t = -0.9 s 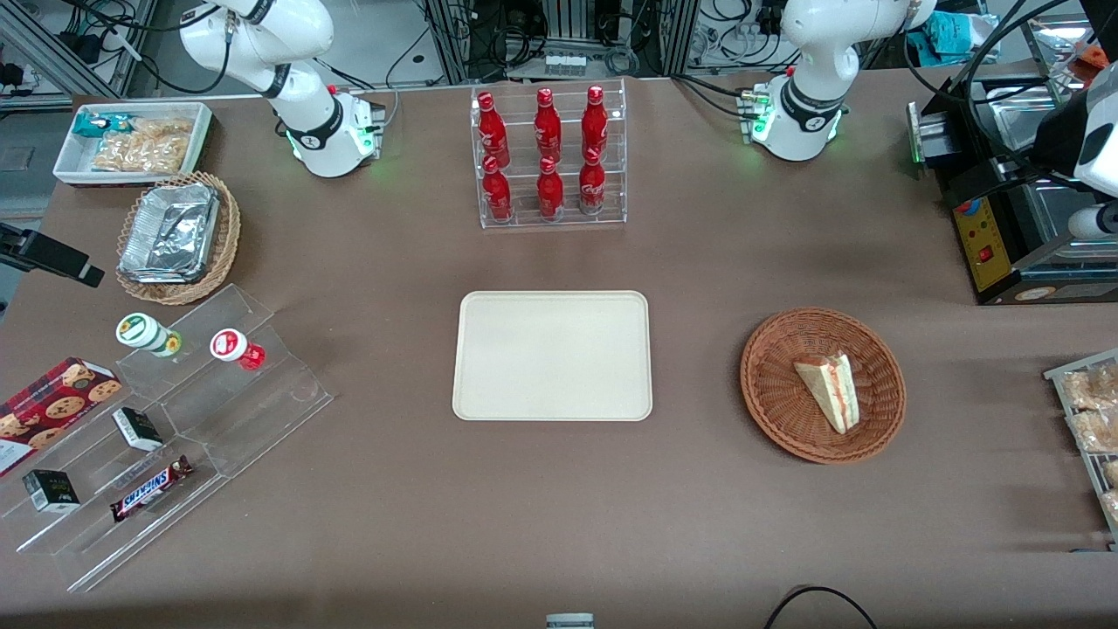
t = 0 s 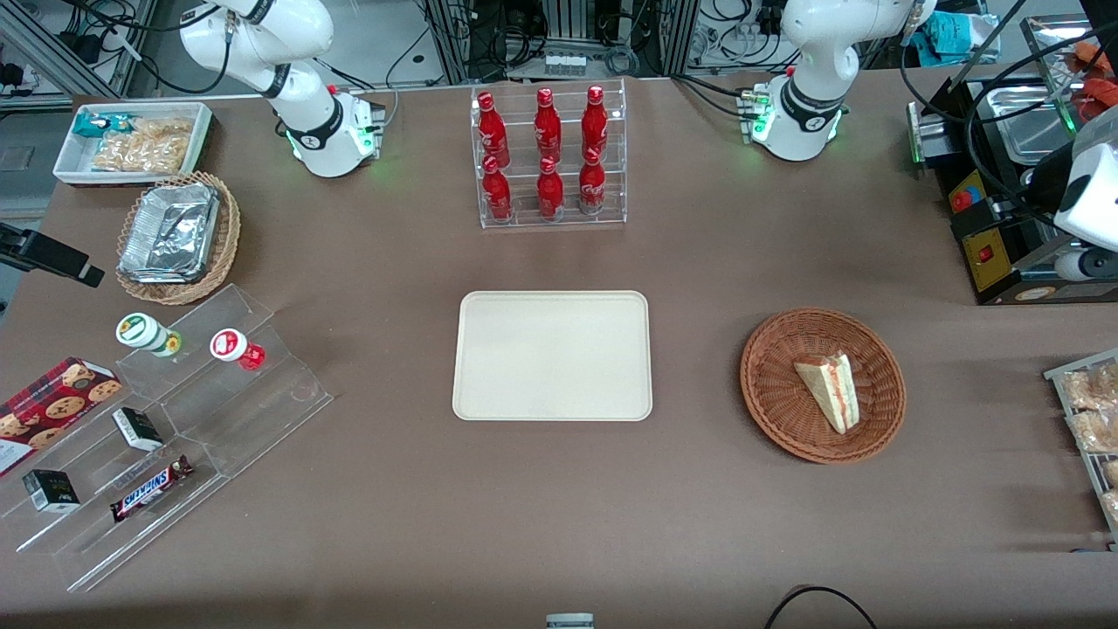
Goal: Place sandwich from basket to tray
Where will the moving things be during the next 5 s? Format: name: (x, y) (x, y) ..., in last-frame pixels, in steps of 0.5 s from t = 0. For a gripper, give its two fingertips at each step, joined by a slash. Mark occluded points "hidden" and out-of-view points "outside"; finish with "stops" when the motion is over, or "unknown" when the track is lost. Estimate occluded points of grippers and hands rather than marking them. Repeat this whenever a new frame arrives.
triangular sandwich: (830, 388) (830, 388) (830, 388) (830, 388) (830, 388) (830, 388) (830, 388) (792, 392) hidden (556, 334) (559, 339)
gripper: (958, 232)/(1030, 210) (932, 278)/(997, 261) (861, 383)/(904, 353) (838, 394)/(878, 365) (829, 396)/(867, 367) (815, 396)/(851, 369) (817, 387)/(832, 376) (805, 396)/(815, 390) (665, 357)/(674, 355) (555, 319)/(568, 318) (552, 328)/(569, 326)

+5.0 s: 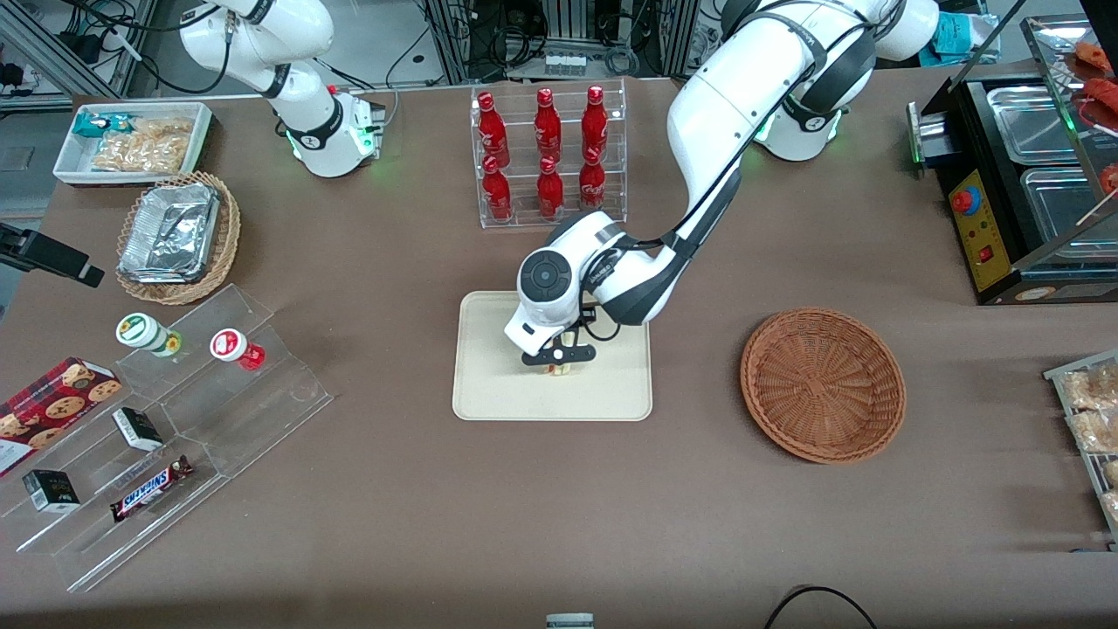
gripper: (552, 328)/(569, 326) (555, 359)/(598, 349) (569, 362)/(625, 344) (691, 328)/(755, 310) (874, 325)/(947, 309) (886, 299)/(955, 282) (931, 268)/(999, 254) (910, 255)/(979, 242) (896, 243)/(963, 229) (923, 243)/(994, 228) (931, 244)/(1003, 228)

